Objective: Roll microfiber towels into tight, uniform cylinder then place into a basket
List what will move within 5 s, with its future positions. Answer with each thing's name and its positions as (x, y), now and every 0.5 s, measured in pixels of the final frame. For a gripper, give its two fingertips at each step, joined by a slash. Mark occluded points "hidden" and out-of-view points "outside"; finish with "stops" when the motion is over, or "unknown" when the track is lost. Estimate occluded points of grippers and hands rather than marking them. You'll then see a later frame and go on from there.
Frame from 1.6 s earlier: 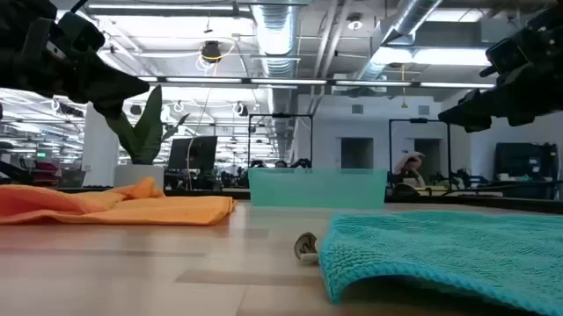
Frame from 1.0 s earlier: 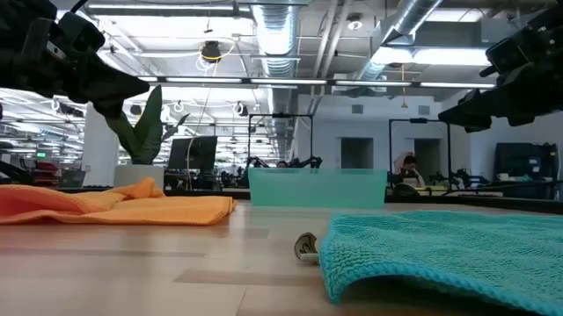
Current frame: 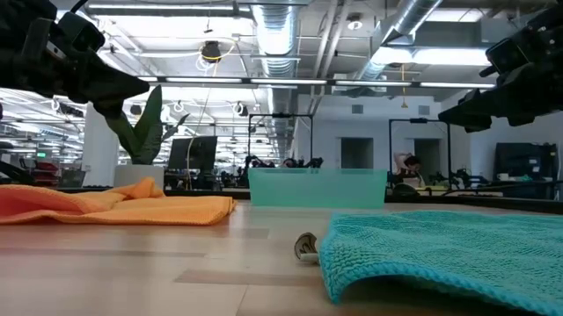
robot's right gripper: (462, 102)/(439, 112) (462, 102)/(439, 113) (462, 102)/(439, 113) (462, 102)/(439, 113) (462, 102)/(439, 113) (453, 103)/(434, 109) (451, 104)/(433, 109) (451, 103)/(433, 108) (451, 82)/(435, 103) outside/(439, 16) outside

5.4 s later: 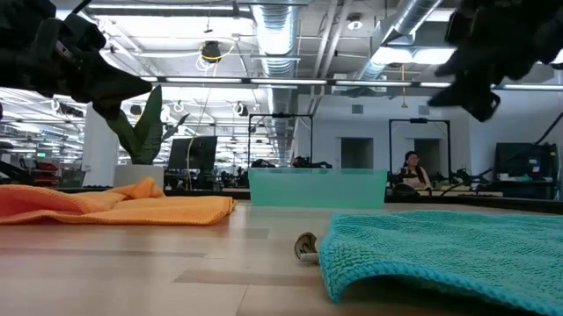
teal microfiber towel: (462, 249) (462, 249) (455, 247) (424, 236) (405, 230) stops
robot's left gripper: (151, 87)/(151, 87) (154, 83)/(154, 82) (152, 89)/(152, 88) (152, 89)/(152, 89) (152, 90)/(152, 89) (153, 72)/(152, 72) (161, 48)/(161, 47) (217, 49)/(217, 49) (239, 59)/(239, 58) outside outside
robot's right gripper: (435, 67)/(428, 99) (450, 145)/(451, 170) (426, 172)/(430, 197) (361, 202)/(374, 218) (309, 168)/(322, 184) (376, 56)/(378, 73) (429, 54)/(421, 63) (449, 82)/(440, 84) (479, 86)/(470, 93) (482, 56)/(465, 73) (470, 53)/(454, 69)

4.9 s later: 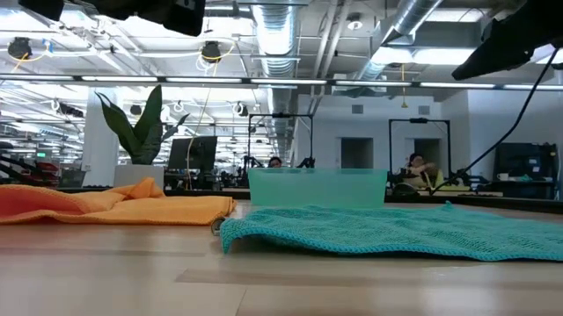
robot's left gripper: outside outside (283, 9)/outside (293, 116)/(261, 112) (282, 162)/(235, 169) (288, 150)/(250, 151) (287, 152)/(249, 154) (288, 151)/(251, 151) (290, 150)/(256, 152) (271, 195)/(226, 211) (266, 222)/(241, 243)
robot's right gripper: (471, 52)/(454, 69) outside/(434, 19) outside/(458, 6) outside/(477, 21) outside/(540, 121) outside outside outside outside outside outside

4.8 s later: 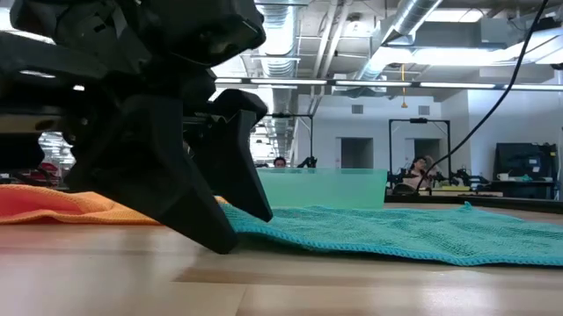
teal microfiber towel: (405, 233) (402, 231) (374, 208) (376, 177) (390, 172) (380, 193) (379, 202) (378, 205) (381, 208) stops
robot's left gripper: (271, 218)/(240, 243) (253, 233)/(243, 240) (235, 165)/(234, 166) (223, 99)/(223, 99) (256, 124)/(256, 124) (252, 166)/(252, 166) (254, 167)/(254, 167) (256, 167)/(257, 169) (251, 168)/(254, 176) (289, 171)/(288, 178) (289, 190)/(291, 194)
robot's right gripper: outside outside outside outside (498, 109)/(498, 109) (471, 149)/(470, 149) (458, 172)/(459, 171) (457, 179)/(458, 178) (460, 182)/(461, 181) (464, 186)/(464, 185) (465, 187)/(465, 185)

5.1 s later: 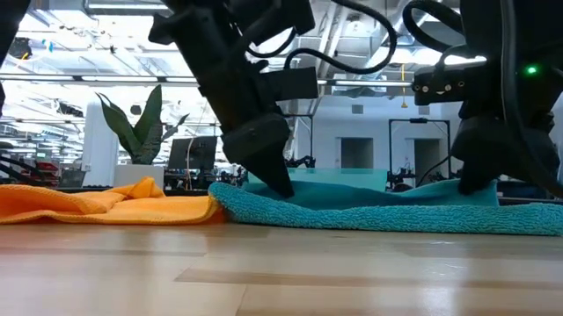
teal microfiber towel: (384, 209) (401, 214) (401, 215) (401, 215) (401, 215) (401, 215) (403, 214) (405, 214) (401, 212) (391, 211) (391, 211)
robot's left gripper: (289, 190)/(291, 194) (277, 195)/(278, 199) (253, 171)/(254, 176) (244, 86)/(245, 88) stops
robot's right gripper: (464, 187)/(465, 185) (464, 163)/(467, 150) (460, 100)/(465, 95) (481, 55)/(476, 57) (471, 152)/(462, 146) (506, 193)/(494, 184) (480, 146)/(474, 151) (505, 211)/(498, 212) (469, 209)/(473, 204) (456, 185)/(459, 183) (351, 113)/(356, 123)

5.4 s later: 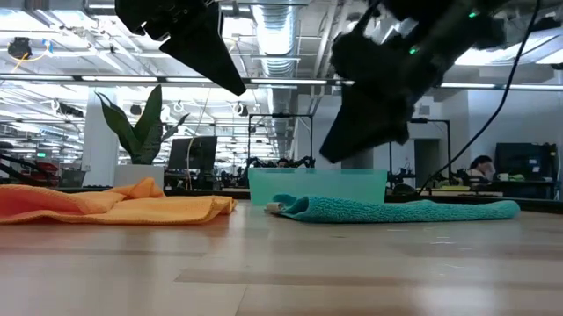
teal microfiber towel: (391, 211) (391, 211) (406, 215) (458, 223) (503, 224) (503, 224) (503, 224) (503, 224) (500, 223) (488, 224) (477, 226)
robot's right gripper: (320, 149)/(328, 156) (328, 194)/(335, 196) (424, 222)/(420, 221) outside outside (457, 93)/(458, 86) (473, 134)/(478, 129) (457, 168)/(467, 168) (448, 205)/(458, 203) (384, 208)/(395, 210) (369, 180)/(378, 183)

